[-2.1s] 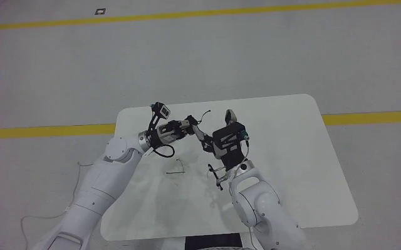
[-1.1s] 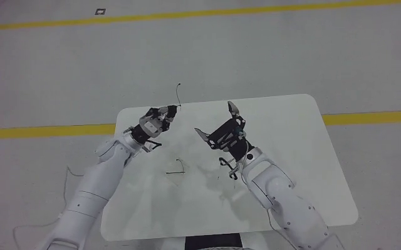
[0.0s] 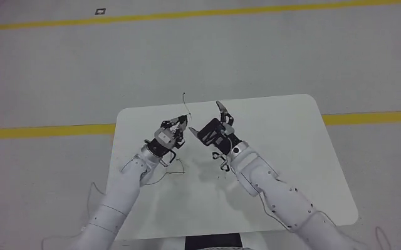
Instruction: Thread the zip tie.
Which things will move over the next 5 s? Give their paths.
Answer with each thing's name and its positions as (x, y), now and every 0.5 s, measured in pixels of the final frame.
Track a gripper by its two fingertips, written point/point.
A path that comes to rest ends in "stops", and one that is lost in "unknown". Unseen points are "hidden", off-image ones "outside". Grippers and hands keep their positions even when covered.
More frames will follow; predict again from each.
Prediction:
black zip tie: (187, 108) (187, 106) (187, 106) (187, 106) (187, 106) (187, 106) (187, 109) (193, 112) (200, 112) (203, 112) (204, 112)
robot's right gripper: (188, 130)/(220, 101) (190, 127)/(221, 98) (192, 120)/(207, 106) (190, 121)/(200, 111) (188, 119)/(194, 112) (190, 115)/(192, 112) (194, 114)/(195, 113) (202, 113)/(202, 113) (210, 112)/(210, 112) (213, 112)/(214, 112) (215, 111)/(215, 111)

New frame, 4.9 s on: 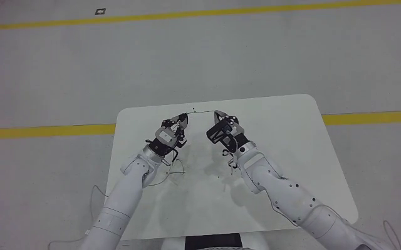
robot's left gripper: (187, 114)/(187, 114) (187, 114)/(187, 114) (191, 118)/(182, 110) (187, 114)/(187, 114) (197, 125)/(174, 106) (195, 122)/(177, 107) (193, 120)/(180, 109) (187, 114)/(187, 114) (190, 117)/(184, 111) (187, 114)/(187, 114) (187, 114)/(187, 114)
robot's right gripper: (215, 111)/(215, 111) (212, 112)/(213, 112) (212, 113)/(213, 112) (213, 113)/(213, 112) (214, 114)/(214, 114) (214, 119)/(215, 119) (213, 120)/(213, 120) (213, 119)/(213, 119) (212, 120)/(212, 120) (211, 121)/(211, 120) (199, 131)/(220, 108)

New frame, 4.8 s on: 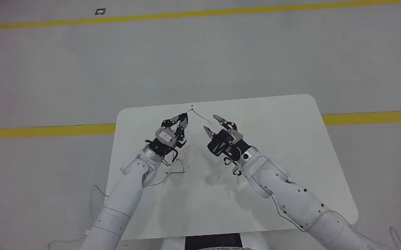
black zip tie: (200, 116) (200, 116) (201, 116) (203, 115) (204, 116) (200, 122) (197, 129) (197, 126) (203, 119) stops
robot's left gripper: (187, 114)/(187, 114) (187, 114)/(187, 114) (187, 114)/(187, 114) (187, 114)/(187, 114) (187, 114)/(187, 114) (187, 114)/(187, 114) (187, 114)/(187, 114) (187, 114)/(187, 114) (187, 114)/(187, 114) (195, 122)/(177, 107) (192, 118)/(182, 110)
robot's right gripper: (205, 125)/(214, 115) (194, 129)/(214, 106) (192, 122)/(203, 109) (197, 113)/(197, 112) (203, 113)/(203, 113) (198, 124)/(198, 124) (198, 128)/(198, 128) (201, 125)/(201, 125) (206, 119)/(206, 119) (206, 119)/(207, 119) (204, 122)/(204, 122)

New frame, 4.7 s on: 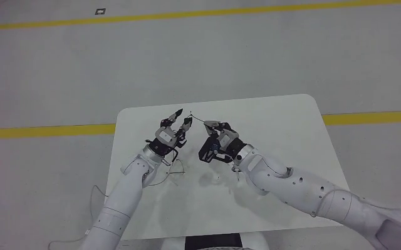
robot's left gripper: (192, 119)/(181, 109) (192, 118)/(182, 110) (191, 117)/(183, 111) (189, 116)/(185, 112) (189, 116)/(188, 115) stops
robot's right gripper: (205, 121)/(205, 121) (206, 121)/(206, 120) (205, 122)/(206, 122) (206, 123)/(206, 122) (206, 122)/(206, 122) (205, 122)/(206, 122) (203, 123)/(204, 122) (195, 126)/(205, 112) (193, 121)/(199, 113) (194, 117)/(194, 117) (196, 121)/(197, 121)

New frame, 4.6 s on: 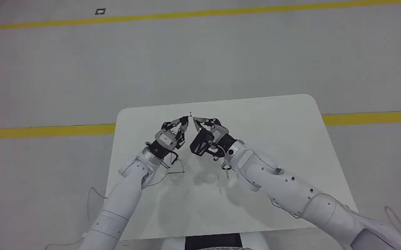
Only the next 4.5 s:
black zip tie: (200, 121) (198, 123) (197, 125) (198, 121) (191, 110) (186, 109) (183, 114) (181, 120) (180, 124) (180, 124)
black zip tie: (181, 123) (180, 122) (179, 121) (177, 119) (169, 114) (163, 114) (161, 118) (159, 124) (158, 127) (158, 127)
robot's left gripper: (188, 117)/(187, 117) (187, 116)/(187, 116) (187, 115)/(186, 115) (184, 114)/(184, 114) (178, 109)/(177, 108) (170, 108)/(170, 108) (168, 114)/(168, 114) (165, 121)/(164, 121) stops
robot's right gripper: (194, 117)/(194, 117) (197, 122)/(197, 121) (197, 124)/(197, 124) (204, 123)/(204, 122) (213, 121)/(213, 121) (221, 118)/(228, 111) (223, 125)/(254, 100) (233, 120)/(264, 96) stops

